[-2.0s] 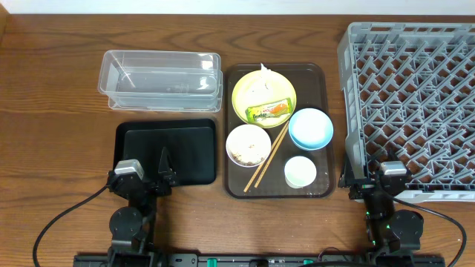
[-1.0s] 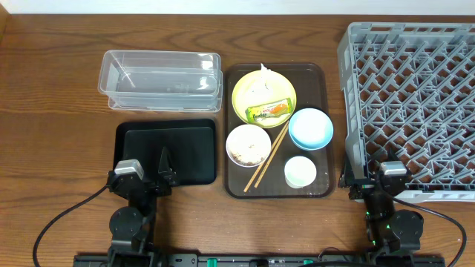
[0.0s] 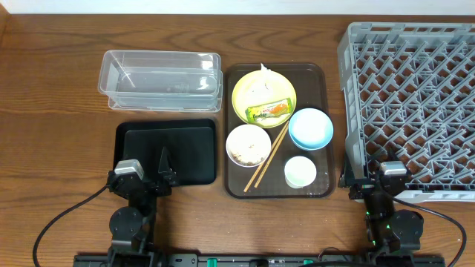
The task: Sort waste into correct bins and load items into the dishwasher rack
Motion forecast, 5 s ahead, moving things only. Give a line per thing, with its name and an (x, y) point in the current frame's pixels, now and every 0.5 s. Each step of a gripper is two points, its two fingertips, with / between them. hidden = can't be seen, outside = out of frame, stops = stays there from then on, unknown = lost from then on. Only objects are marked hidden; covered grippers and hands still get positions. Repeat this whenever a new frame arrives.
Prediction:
left gripper: (120, 150)/(165, 148) (123, 150)/(168, 147) (124, 150)/(170, 145) (129, 142)/(176, 137) (161, 104)/(204, 106) (214, 85)/(245, 93) (231, 84)/(251, 91) (221, 80)/(234, 85) (210, 77)/(217, 80) (221, 81)/(223, 88) (246, 90)/(243, 107)
right gripper: (346, 154)/(391, 151) (347, 154)/(392, 150) (357, 149)/(401, 148) (359, 144)/(404, 145) stops

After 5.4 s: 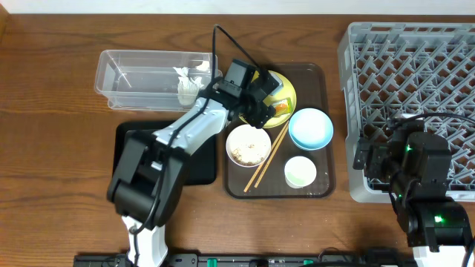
green and orange snack wrapper: (269, 111) (269, 104) (256, 91) (190, 55) hidden hidden (179, 82) stops
pale pink bowl: (248, 145) (247, 147) (246, 148) (246, 148) (246, 148) (246, 148) (246, 148) (246, 147) (244, 145) (243, 143) (215, 138)
leftover rice: (248, 152) (247, 153) (246, 154) (246, 154) (246, 154) (246, 154) (246, 154) (246, 154) hidden hidden (211, 146)
left gripper: (266, 98)/(260, 122) (266, 98)/(262, 113) (252, 92)/(250, 99) (186, 62)/(189, 65) (184, 78)/(208, 88) (215, 108)/(242, 121) (252, 137)/(269, 148) (260, 146)/(270, 151) (259, 144)/(268, 149) (259, 143)/(265, 146) (232, 138)/(236, 141)

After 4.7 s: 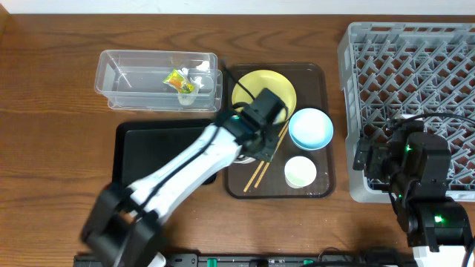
pale pink bowl: (242, 142) (208, 141) (199, 149) (196, 146) (192, 144) (192, 146) (200, 145) (234, 124) (278, 96) (262, 90) (261, 96)
leftover rice: hidden (204, 149) (185, 156) (183, 161) (186, 161) stops
left gripper: (259, 142)/(263, 145) (222, 139)/(226, 140) (200, 141)/(205, 139) (191, 133)/(194, 129) (184, 129)/(186, 124) (184, 130)/(185, 125) (198, 133)/(201, 129) (231, 124)/(235, 122) (262, 103)/(266, 106) (254, 104)/(260, 108) (239, 134)/(259, 145)

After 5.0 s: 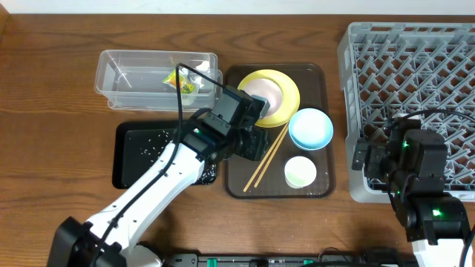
white cup: (300, 172) (300, 172) (281, 162) (274, 104) (286, 116) (289, 120) (332, 127) (376, 134) (420, 142) (423, 152) (423, 155)
left gripper: (239, 134)/(259, 145) (272, 157)/(289, 166) (266, 154)/(272, 157) (260, 108)/(263, 103) (270, 117)/(273, 112) (269, 122)/(274, 113) (240, 120)/(252, 115) (212, 118)/(230, 118) (183, 116)/(209, 120) (175, 120)/(205, 124) (162, 128)/(197, 131)
right gripper: (356, 144)/(402, 145) (356, 144)/(402, 145) (356, 144)/(402, 145) (321, 148)/(347, 141) (299, 142)/(314, 114) (295, 138)/(306, 112) (336, 142)/(341, 118) (376, 147)/(377, 124) (416, 151)/(412, 130) (404, 145)/(410, 129) (373, 123)/(397, 113)

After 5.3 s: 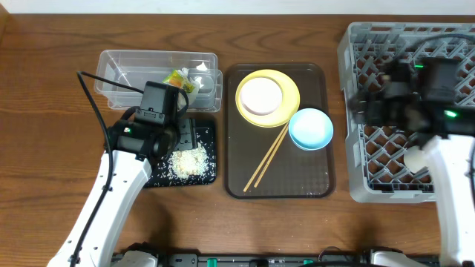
light blue bowl: (310, 129) (310, 129) (310, 129) (313, 123) (335, 85) (376, 34) (389, 31) hidden hidden (370, 69) (370, 69)
right gripper: (355, 110)/(389, 104) (324, 119)/(340, 118) (324, 121)/(332, 120) (326, 116)/(333, 116) (346, 85)/(352, 85) (384, 41)/(389, 43) (397, 46)/(402, 48) (383, 62)/(388, 63) (366, 67)/(380, 68) (301, 88)/(313, 88) (279, 95)/(286, 94)

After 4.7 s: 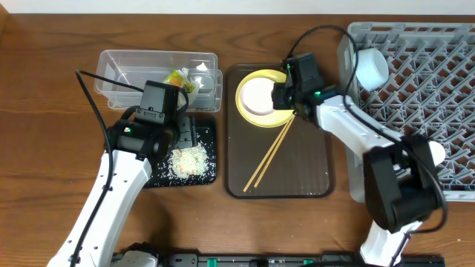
pale pink bowl: (261, 96) (275, 86) (379, 32) (428, 41) (447, 50) (432, 54) (405, 70) stops
yellow plate: (268, 98) (268, 98) (268, 98) (268, 98) (268, 98) (268, 98) (268, 98) (268, 98) (268, 98) (303, 96) (360, 92)
right gripper: (275, 96)/(286, 96) (287, 90)/(293, 90) (386, 43)/(391, 45) (432, 48)/(437, 50) (450, 55)/(455, 56) (435, 55)/(440, 56) (407, 62)/(413, 62) (344, 85)/(359, 85) (287, 107)/(301, 107) (322, 103)/(331, 104) (382, 96)/(389, 97)

